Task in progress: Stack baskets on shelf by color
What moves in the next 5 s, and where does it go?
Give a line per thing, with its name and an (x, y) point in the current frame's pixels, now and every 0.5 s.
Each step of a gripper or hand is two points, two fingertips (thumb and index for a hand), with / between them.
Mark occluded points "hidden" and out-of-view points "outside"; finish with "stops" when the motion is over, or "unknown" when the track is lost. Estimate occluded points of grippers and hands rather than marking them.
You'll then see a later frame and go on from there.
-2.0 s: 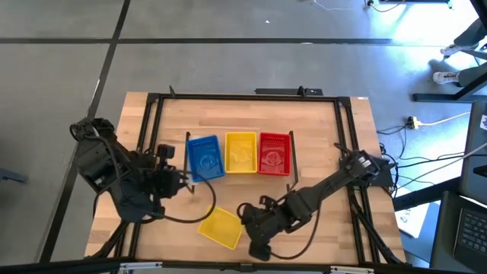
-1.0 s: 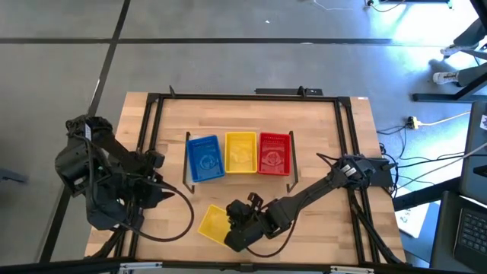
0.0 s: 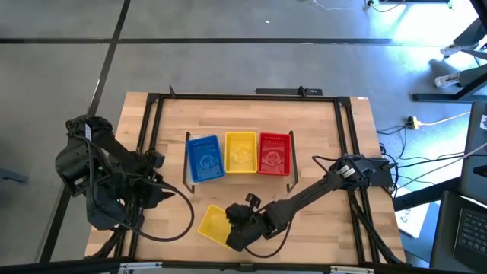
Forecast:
yellow plastic basket: (221, 227) (221, 227) (221, 227) (221, 227) (219, 227) (215, 234) (217, 230) (229, 203) (239, 151) stops
passerby's hand: outside outside outside outside outside (285, 15)/(283, 21) (320, 62)/(326, 66) (426, 77)/(432, 81) (435, 76)/(441, 81) outside outside
robot's right gripper: (230, 222)/(233, 216) (232, 219)/(235, 213) (233, 219)/(236, 213) (232, 220)/(235, 214) (232, 219)/(232, 219) (230, 229)/(230, 228) (233, 224)/(233, 224) (246, 201)/(246, 201) (253, 157)/(253, 157) (251, 153)/(251, 153) (250, 151)/(253, 151)

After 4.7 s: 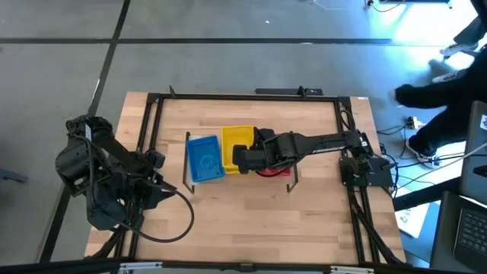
robot's left gripper: (176, 190)/(175, 194) (176, 190)/(175, 194) (175, 188)/(174, 192) (170, 178)/(170, 180) (154, 151)/(154, 151) (150, 136)/(150, 136) (137, 126)/(137, 126) (151, 145)/(151, 145) (165, 161)/(165, 161) (173, 168)/(173, 168) (178, 179)/(178, 179)
robot's right gripper: (251, 153)/(252, 153) (249, 150)/(253, 151) (246, 149)/(250, 148) (254, 159)/(255, 159) (298, 149)/(298, 149) (333, 129)/(333, 129) (335, 133)/(335, 133) (350, 136)/(350, 136) (346, 144)/(346, 144) (331, 158)/(331, 158) (319, 169)/(319, 169)

